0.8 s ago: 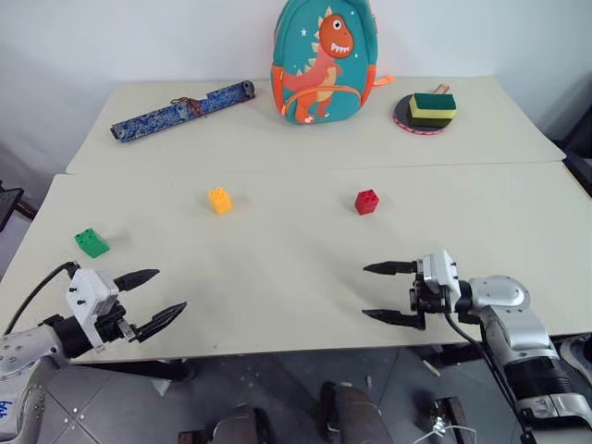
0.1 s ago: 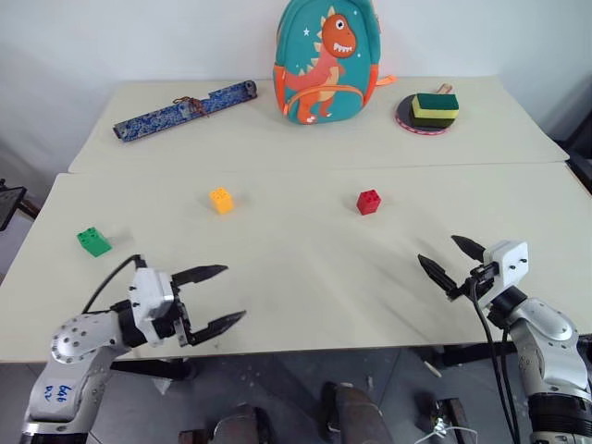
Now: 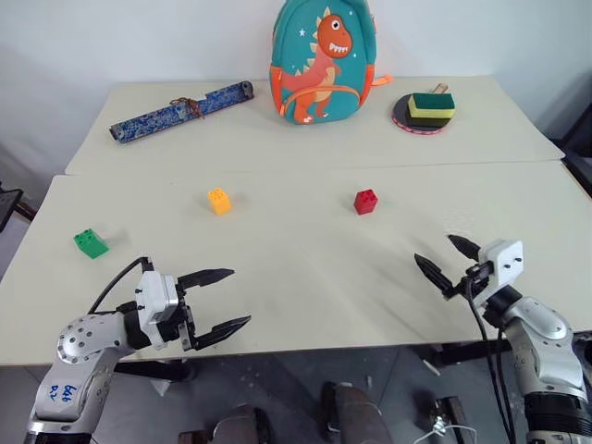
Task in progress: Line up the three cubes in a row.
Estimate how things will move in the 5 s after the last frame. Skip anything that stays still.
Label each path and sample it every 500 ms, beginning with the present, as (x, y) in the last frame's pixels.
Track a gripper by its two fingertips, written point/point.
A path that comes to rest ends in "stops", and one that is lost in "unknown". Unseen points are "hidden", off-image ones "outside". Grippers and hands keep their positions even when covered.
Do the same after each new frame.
red toy block: (365, 202) (367, 202) (363, 201) (354, 226) (346, 250) (341, 270) (344, 271) (345, 271) (347, 271) (348, 271) (341, 270)
green toy block: (91, 243) (92, 242) (88, 244) (89, 244) (90, 244) (94, 241) (97, 239) (100, 238) (178, 242) (272, 260) (292, 270)
yellow toy block: (219, 201) (220, 200) (216, 201) (217, 201) (218, 201) (222, 200) (225, 199) (227, 199) (229, 198) (231, 198) (222, 200)
left gripper: (235, 271)/(252, 316) (253, 270)/(267, 315) (251, 265)/(266, 310) (174, 279)/(203, 305) (97, 293)/(140, 300) (4, 341)/(58, 319) (59, 267)/(93, 252) (86, 237)/(107, 229) (170, 237)/(185, 247) (268, 250)/(277, 270) (244, 233)/(258, 263)
right gripper: (447, 235)/(413, 253) (384, 188)/(360, 190) (372, 194)/(352, 203) (367, 203)/(353, 225) (362, 212)/(354, 246) (365, 219)/(364, 265) (354, 230)/(356, 278) (349, 235)/(351, 284) (375, 237)/(373, 285) (395, 249)/(390, 296) (384, 243)/(379, 291)

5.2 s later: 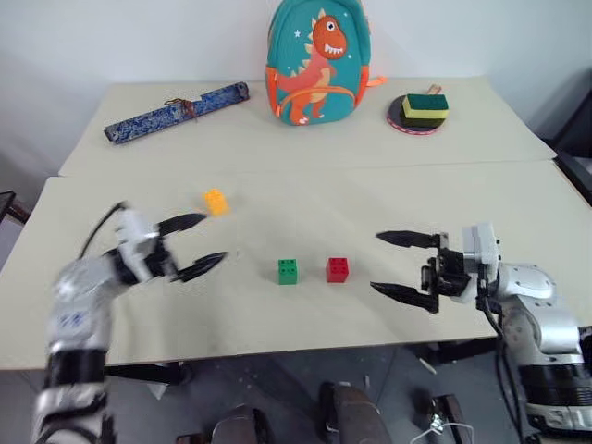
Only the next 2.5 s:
red toy block: (337, 270) (349, 271) stops
green toy block: (288, 271) (300, 270) stops
yellow toy block: (216, 202) (231, 198) (227, 198) (226, 204) (234, 234) (245, 263)
left gripper: (207, 216)/(228, 253) (125, 234)/(161, 251) (194, 194)/(221, 215) (221, 199)/(242, 217) (229, 225)/(237, 242) (242, 250)/(246, 271)
right gripper: (376, 235)/(370, 283) (369, 213)/(358, 259) (379, 221)/(365, 267) (386, 228)/(368, 274) (387, 231)/(370, 277) (387, 247)/(376, 294)

